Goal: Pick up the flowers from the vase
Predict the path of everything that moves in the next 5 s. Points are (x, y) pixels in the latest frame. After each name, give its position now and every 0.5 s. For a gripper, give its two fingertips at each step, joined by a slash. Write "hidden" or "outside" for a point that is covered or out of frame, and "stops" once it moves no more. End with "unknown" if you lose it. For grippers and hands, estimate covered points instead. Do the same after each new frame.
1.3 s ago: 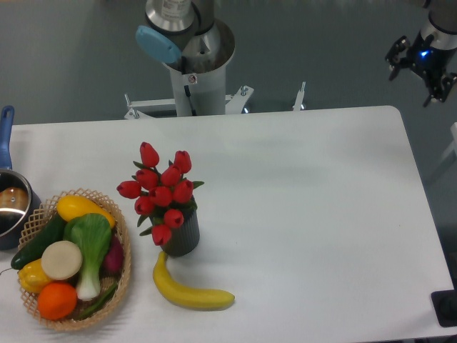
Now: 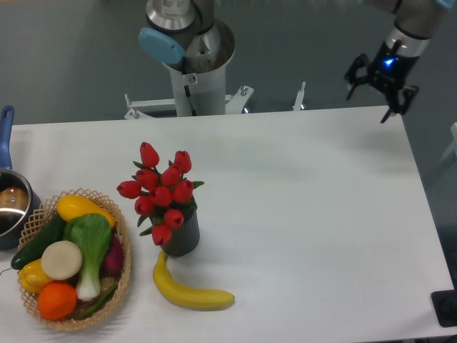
red tulip bouquet: (161, 194) (161, 194) (161, 194) (161, 194) (159, 193) (156, 191) (153, 193) (157, 196) (165, 192) (177, 182) (184, 172)
gripper: (382, 116)/(351, 96) (323, 136)/(287, 115) (246, 152)/(211, 124) (214, 194)/(186, 162) (199, 202)/(173, 170) (186, 205)/(160, 172) (166, 201)/(161, 194) (169, 200)/(169, 200) (172, 189)/(172, 189) (179, 179)/(179, 179) (188, 171)/(188, 171)

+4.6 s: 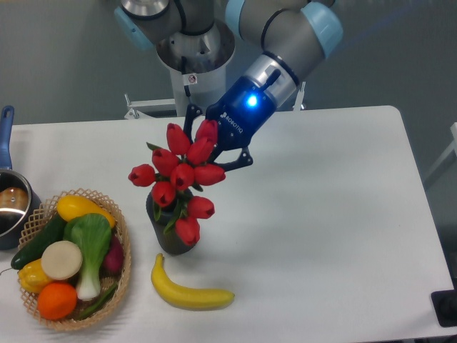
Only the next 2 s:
red tulip bouquet: (180, 180) (185, 169) (234, 176) (283, 183) (321, 188)
gripper: (182, 177)/(182, 177) (188, 170)/(188, 170) (214, 155)/(214, 155) (277, 176)/(277, 176) (327, 177)/(327, 177)

